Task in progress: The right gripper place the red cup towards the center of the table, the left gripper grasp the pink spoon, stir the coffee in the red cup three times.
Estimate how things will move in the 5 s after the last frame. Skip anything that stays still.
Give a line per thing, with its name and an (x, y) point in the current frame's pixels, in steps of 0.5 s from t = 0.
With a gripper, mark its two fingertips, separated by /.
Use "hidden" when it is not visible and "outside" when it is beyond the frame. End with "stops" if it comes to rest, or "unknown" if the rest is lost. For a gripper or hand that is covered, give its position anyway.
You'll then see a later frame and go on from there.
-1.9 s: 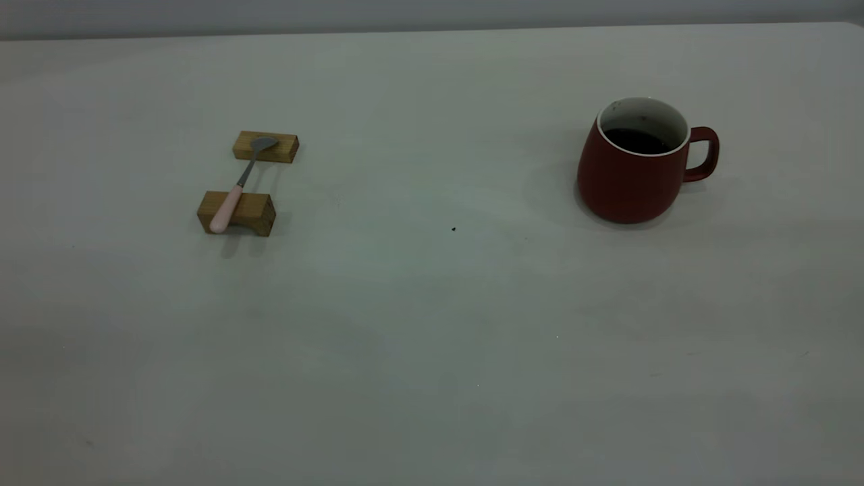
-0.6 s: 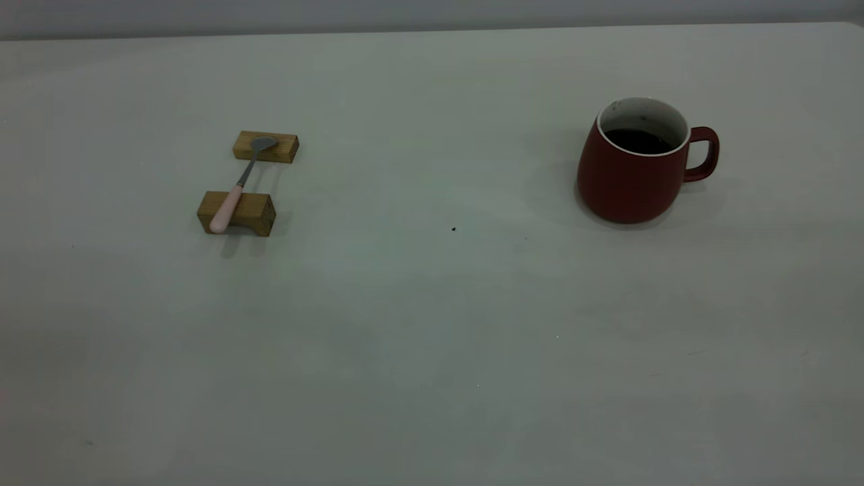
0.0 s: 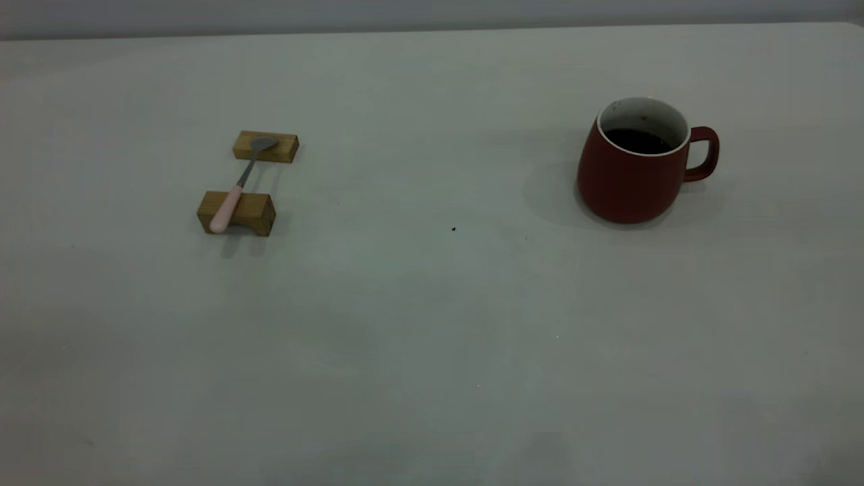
red cup: (640, 161) (640, 161) (640, 161) (640, 160) (627, 159) (603, 159) (546, 168) (484, 179) (460, 181) stops
robot's right gripper: outside outside (781, 138)/(793, 82) (729, 159)/(726, 109) (715, 164)/(705, 114) (677, 167)/(665, 118) (592, 178)/(589, 130) (518, 184)/(522, 138) (495, 184)/(506, 141) (573, 12)/outside outside

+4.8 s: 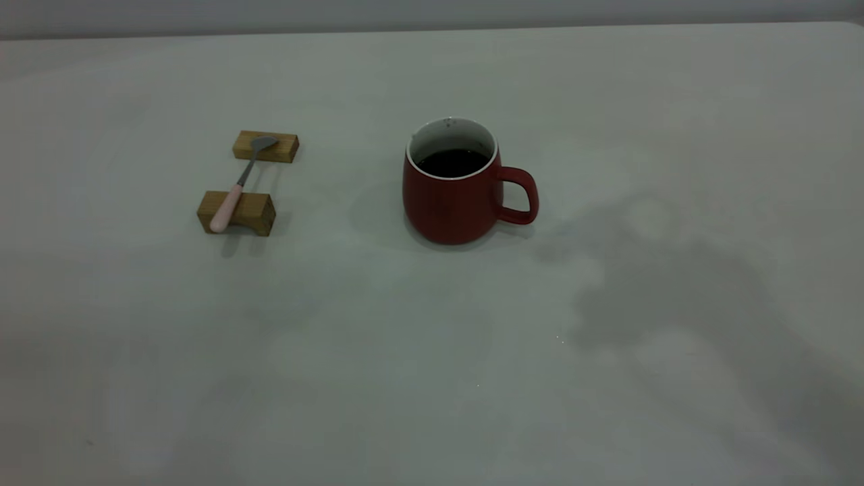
robot's left gripper: outside outside outside outside outside outside outside outside (95, 160)/(175, 156) (176, 198)/(241, 198) (194, 212)/(242, 212)

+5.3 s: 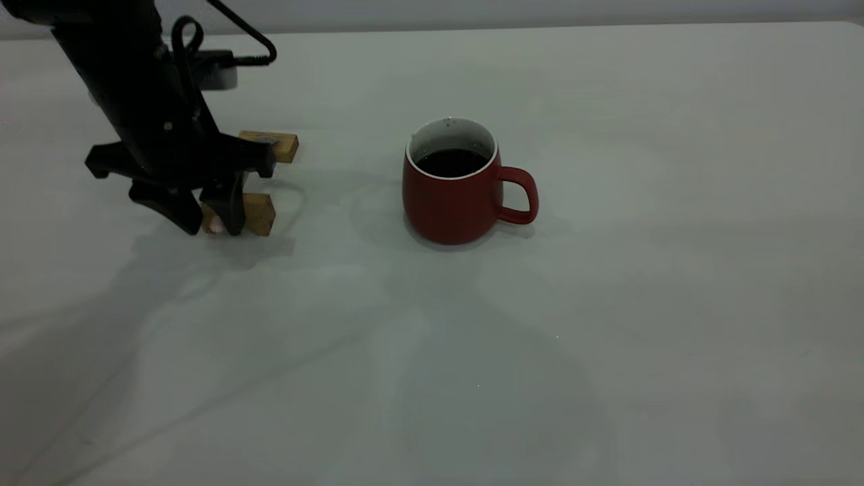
pink-handled spoon: (240, 185) (239, 184) (312, 80) (437, 67) (456, 105) (469, 122) (451, 132) (468, 140) (455, 134) (448, 144) (449, 149)
robot's left gripper: (198, 227)/(241, 227) (214, 227)/(231, 227) (337, 94)/(348, 77) outside (479, 69)/(474, 58) (500, 75)/(497, 66) (483, 83)/(481, 70) (494, 91)/(492, 82) (478, 81)/(476, 68) (484, 113)/(483, 103) (471, 105)/(470, 92)

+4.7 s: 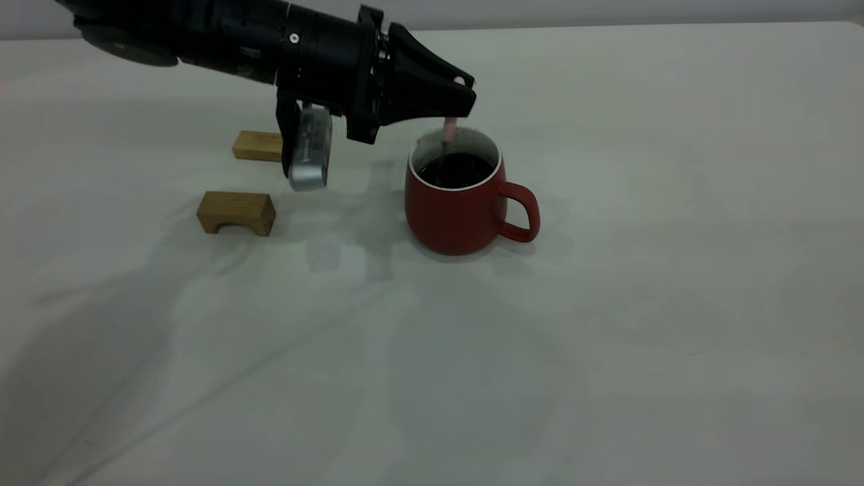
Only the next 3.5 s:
pink-handled spoon: (445, 149) (451, 149) (459, 157) (469, 171) (474, 177) stops
robot's left gripper: (471, 106)/(470, 94) (474, 100)/(473, 86) (462, 104)/(464, 74) outside outside outside outside outside

